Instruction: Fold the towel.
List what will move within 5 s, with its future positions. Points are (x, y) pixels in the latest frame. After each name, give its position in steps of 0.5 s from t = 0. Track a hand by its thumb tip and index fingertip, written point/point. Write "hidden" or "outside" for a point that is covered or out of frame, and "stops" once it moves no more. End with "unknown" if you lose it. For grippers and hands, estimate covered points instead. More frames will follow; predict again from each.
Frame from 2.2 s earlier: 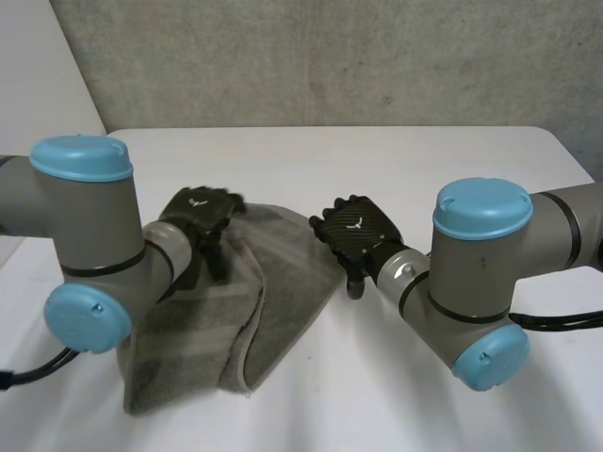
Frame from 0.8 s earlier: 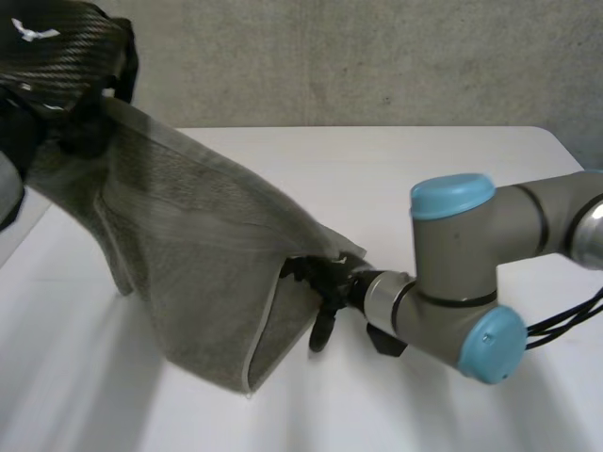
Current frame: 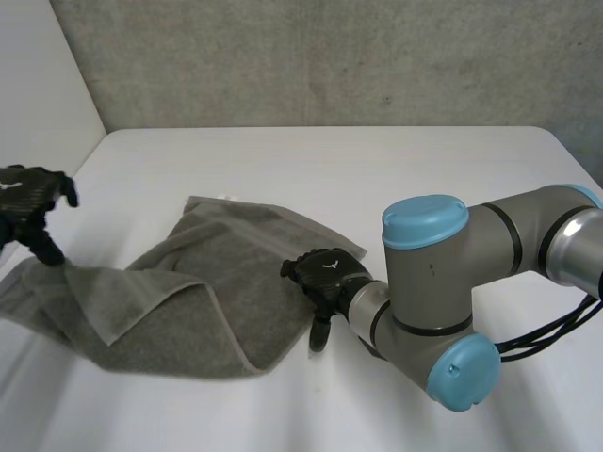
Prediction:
gray towel: (193, 292) (193, 292) (193, 292) (209, 281) (214, 261) (287, 221) (308, 177) (323, 149) (310, 187) (297, 226) (267, 214)
left robot hand: (57, 261)/(74, 204) (164, 324)/(204, 252) (175, 296)/(195, 269) (170, 243)/(193, 211) (141, 220)/(166, 189) (135, 225)/(159, 190) (176, 117)/(190, 90) (203, 48)/(210, 26) (172, 140)/(186, 111) (140, 231)/(161, 196) (135, 175)/(157, 139)
right robot hand: (317, 347)/(284, 273) (327, 352)/(286, 280) (329, 362)/(288, 289) (294, 363)/(259, 283) (275, 341)/(256, 259) (426, 145)/(407, 105) (427, 76)/(414, 49) (428, 43)/(416, 21) (424, 155)/(397, 105) (419, 267)/(379, 189) (395, 290)/(373, 231)

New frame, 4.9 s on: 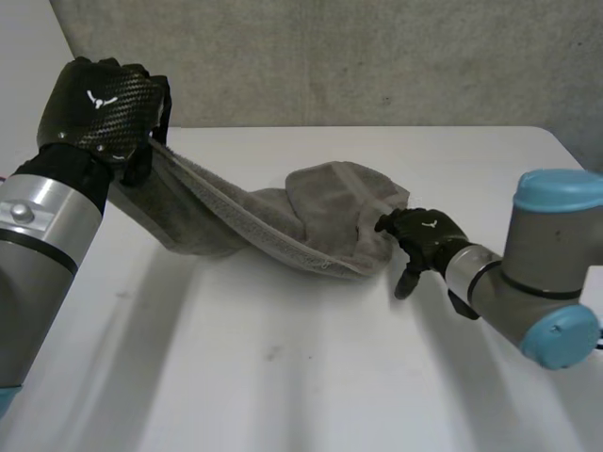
gray towel: (269, 215) (263, 211) (275, 198) (344, 175) (369, 276) (334, 19) (332, 192) (351, 245) (358, 265) (347, 252) (347, 252)
left robot hand: (137, 180)/(158, 143) (131, 162)/(153, 128) (126, 162)/(148, 128) (121, 173)/(142, 138) (158, 221)/(177, 196) outside (189, 227)/(205, 201) (150, 279)/(176, 247) (179, 232)/(200, 208) (195, 235)/(224, 177) (175, 223)/(203, 149)
right robot hand: (401, 295)/(378, 228) (377, 265)/(363, 232) (431, 188)/(418, 165) (588, 93)/(573, 64) (558, 238)/(524, 215) outside (477, 222)/(457, 195) (553, 272)/(514, 241) (529, 246)/(499, 218) (486, 217)/(452, 169) (514, 242)/(483, 176)

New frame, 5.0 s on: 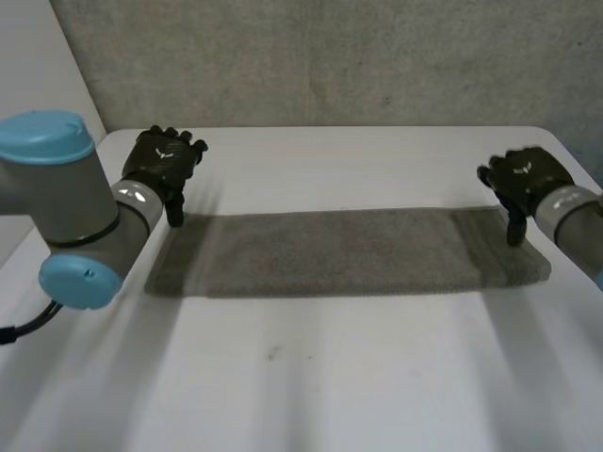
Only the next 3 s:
gray towel: (347, 252) (347, 252) (403, 260) (406, 265) (378, 266) (373, 269) (338, 272)
left robot hand: (175, 223)/(203, 149) (185, 245)/(212, 168) (187, 258)/(215, 178) (185, 259)/(213, 177) (187, 260)/(214, 177) (190, 262)/(218, 179) (202, 254)/(228, 169)
right robot hand: (514, 242)/(483, 176) (531, 266)/(506, 226) (561, 266)/(540, 237) (300, 303)/(269, 273) (347, 288)/(321, 254) (427, 261)/(407, 223) (331, 306)/(306, 268)

